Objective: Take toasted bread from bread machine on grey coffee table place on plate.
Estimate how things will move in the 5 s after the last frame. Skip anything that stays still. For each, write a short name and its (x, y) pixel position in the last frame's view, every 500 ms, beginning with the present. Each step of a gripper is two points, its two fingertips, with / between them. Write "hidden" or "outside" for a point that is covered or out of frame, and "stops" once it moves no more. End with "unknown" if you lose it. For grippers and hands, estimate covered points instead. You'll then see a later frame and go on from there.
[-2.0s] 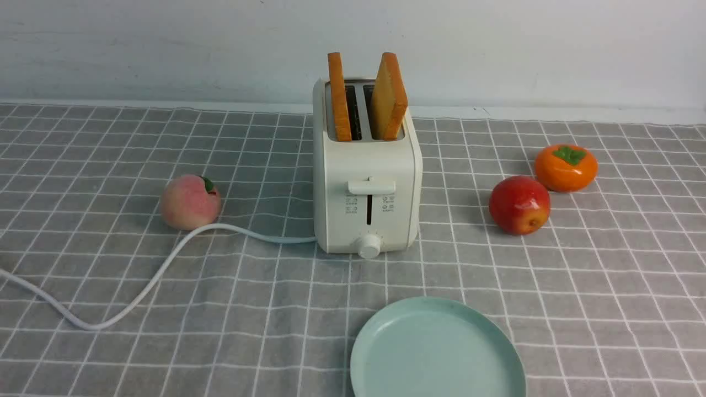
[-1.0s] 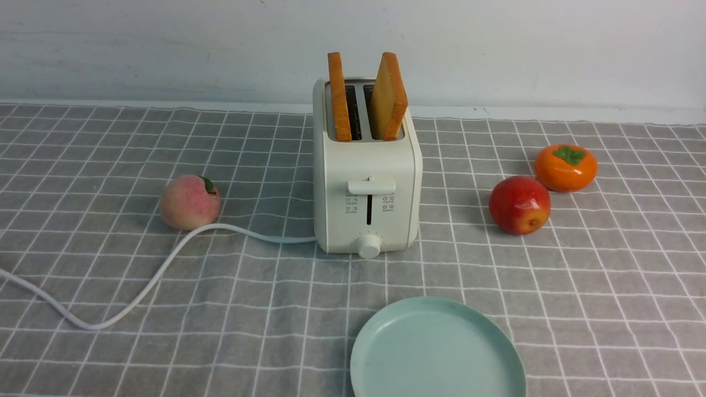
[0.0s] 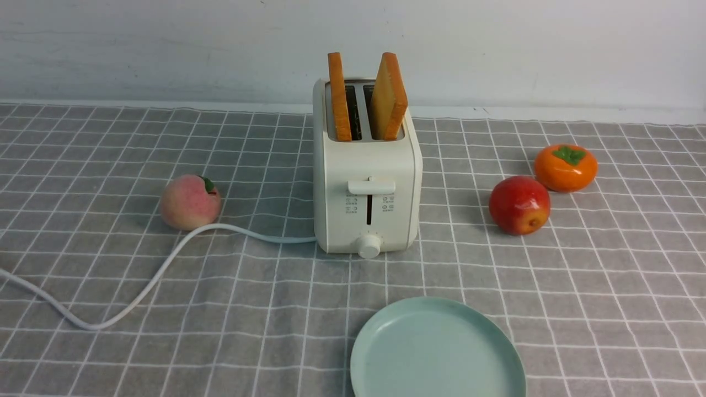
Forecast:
toast slice: (388, 100) (388, 100) (388, 100) (381, 101) (422, 52) (448, 50) (415, 232) (390, 362) (382, 380) stops
toast slice: (340, 100) (340, 100) (340, 100) (340, 100) (338, 100) (336, 100) (336, 100) (336, 100) (337, 100) (338, 100) (339, 71)
robot's left gripper: outside outside (130, 246)/(159, 237) (196, 295)/(225, 292) (194, 316)/(223, 314) (199, 302)/(228, 299) (206, 293)/(235, 290) (218, 258)/(246, 253) (256, 151)/(300, 145) (312, 92)/(359, 88) (329, 71)/(335, 71)
robot's right gripper: outside outside (486, 143)/(516, 148) (353, 90)/(388, 92) (367, 66)/(376, 67) outside (431, 316)/(441, 318) (419, 313)/(452, 313) (546, 188)/(586, 185) (662, 260)/outside (669, 264)/outside

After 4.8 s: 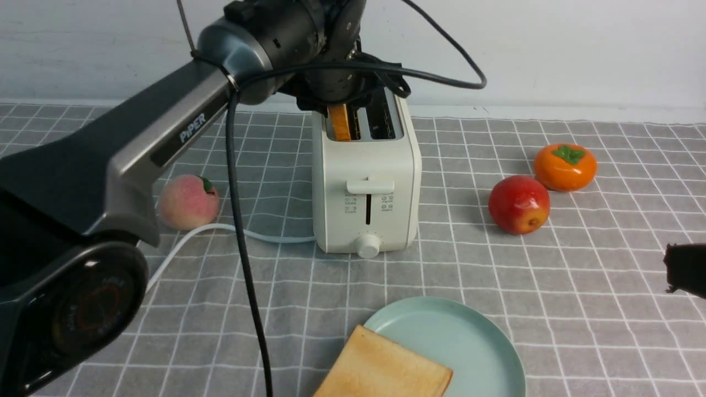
toast slice: (339, 100) (340, 26) (457, 316) (443, 324) (429, 350) (426, 357) stops
robot's left gripper: (328, 104)/(354, 102) outside (430, 268)/(438, 268) (422, 299)/(429, 298) (398, 302)/(454, 298) (386, 272)/(434, 277) outside outside (65, 344)/(65, 344) outside outside
robot's right gripper: (669, 266)/outside (674, 259)/outside (680, 260)/outside (680, 262)/outside (683, 277)/outside outside outside outside stops

